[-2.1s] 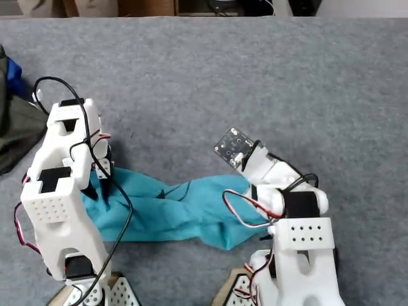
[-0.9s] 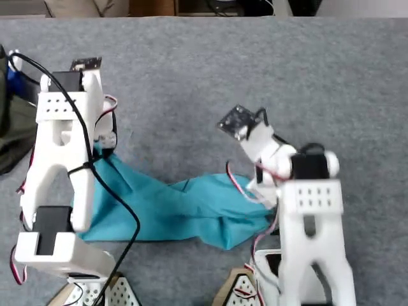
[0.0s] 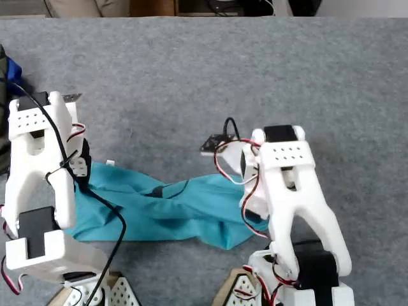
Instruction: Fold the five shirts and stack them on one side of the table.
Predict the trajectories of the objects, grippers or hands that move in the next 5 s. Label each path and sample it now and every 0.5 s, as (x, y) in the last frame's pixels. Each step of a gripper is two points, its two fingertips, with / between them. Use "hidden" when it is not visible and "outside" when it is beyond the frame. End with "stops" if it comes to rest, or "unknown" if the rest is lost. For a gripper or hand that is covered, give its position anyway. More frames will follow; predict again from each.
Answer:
right gripper: (261, 222)/(268, 217) (254, 233)/(259, 228) (251, 233)/(255, 226) (248, 232)/(251, 225) (245, 234)/(248, 227) (243, 237)/(245, 229) (241, 239)/(243, 231) (242, 238)/(244, 230) (243, 238)/(245, 229) (240, 242)/(242, 233) (235, 238)/(238, 229)

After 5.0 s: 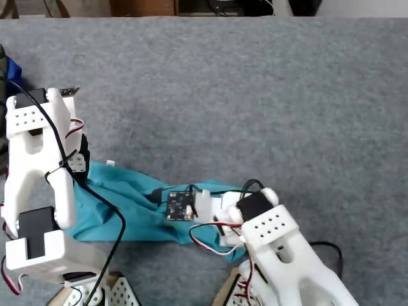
right gripper: (235, 238)/(238, 229) (240, 220)/(245, 212) (247, 209)/(252, 201) (249, 208)/(255, 202) (242, 210)/(248, 203) (248, 197)/(254, 191) (252, 208)/(258, 201) (250, 210)/(257, 203) (249, 211)/(255, 205) (249, 201)/(256, 195) (244, 209)/(251, 203)

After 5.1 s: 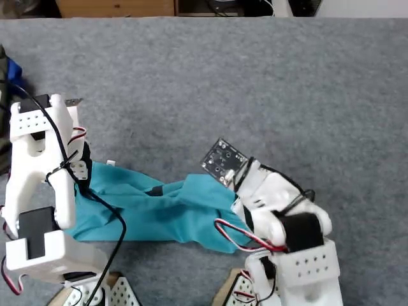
left gripper: (81, 196)/(86, 196) (74, 186)/(80, 186) (67, 184)/(73, 183) (71, 195)/(76, 193) stops
right gripper: (242, 212)/(249, 206) (241, 202)/(248, 196) (239, 196)/(246, 189) (237, 204)/(244, 198) (237, 199)/(248, 194) (237, 194)/(251, 189) (236, 182)/(260, 176) (235, 170)/(270, 162) (233, 184)/(266, 175) (232, 190)/(264, 181) (230, 190)/(262, 182)

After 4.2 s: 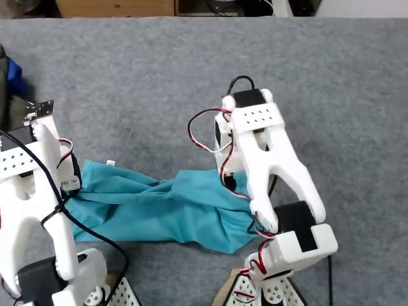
teal T-shirt: (165, 206) (165, 206) (165, 206) (165, 206) (165, 206) (165, 206) (165, 205) (166, 205) (168, 202) (171, 198) (172, 194)
left gripper: (71, 195)/(76, 193) (71, 195)/(76, 193) (71, 195)/(76, 193) (71, 195)/(76, 193) (71, 195)/(76, 193) (71, 195)/(76, 193) (71, 195)/(76, 193) (71, 195)/(76, 193) (71, 195)/(76, 193) (71, 195)/(76, 193) (68, 184)/(74, 182)
right gripper: (233, 190)/(265, 180) (231, 190)/(263, 181) (230, 190)/(261, 182) (228, 187)/(259, 180) (230, 193)/(258, 184) (233, 196)/(251, 192) (235, 192)/(248, 189) (238, 186)/(247, 185) (241, 170)/(249, 169) (246, 150)/(252, 150) (246, 136)/(252, 136)

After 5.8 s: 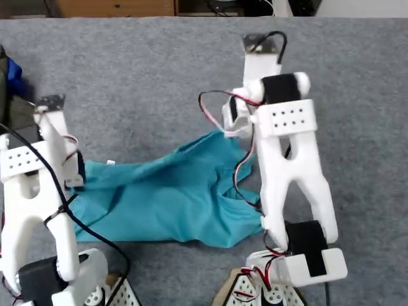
teal T-shirt: (173, 194) (170, 198) (169, 197) (168, 196) (166, 177) (168, 130) (179, 113) (181, 131) (168, 129) (160, 123) (161, 126)
left gripper: (75, 190)/(80, 189) (69, 196)/(102, 188) (66, 189)/(94, 182) (64, 178)/(78, 174) (59, 146)/(65, 143) (34, 94)/(41, 91) (3, 82)/(7, 79) (9, 89)/(11, 86) (33, 69)/(38, 66) (50, 56)/(57, 53) (61, 73)/(67, 71)
right gripper: (240, 134)/(247, 133) (237, 157)/(244, 156) (236, 159)/(243, 158) (235, 155)/(242, 154) (233, 114)/(240, 113) (250, 35)/(259, 33) (311, 1)/(324, 0) (329, 0)/(343, 0) (257, 0)/(267, 0) (217, 0)/(225, 0) (227, 24)/(235, 24)

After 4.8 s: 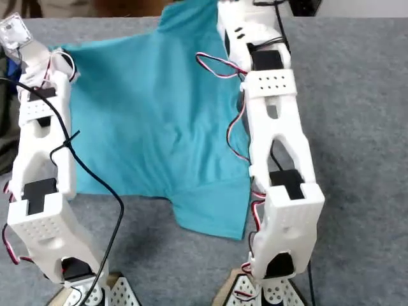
teal T-shirt: (160, 117) (161, 140) (162, 153) (163, 159) (163, 163) (163, 164) stops
left gripper: (55, 55)/(62, 52) (69, 101)/(75, 99) (70, 142)/(76, 140) (65, 175)/(70, 174) (63, 191)/(68, 190) (65, 190)/(70, 190) (67, 177)/(72, 177) (66, 177)/(72, 176) (67, 188)/(73, 189) (62, 183)/(83, 180) (63, 161)/(90, 154)
right gripper: (222, 0)/(230, 0) (233, 60)/(241, 59) (240, 109)/(248, 109) (244, 151)/(252, 150) (246, 182)/(254, 180) (236, 201)/(243, 198) (225, 212)/(232, 208) (222, 213)/(231, 207) (217, 197)/(233, 169) (216, 159)/(243, 127) (216, 120)/(242, 113)

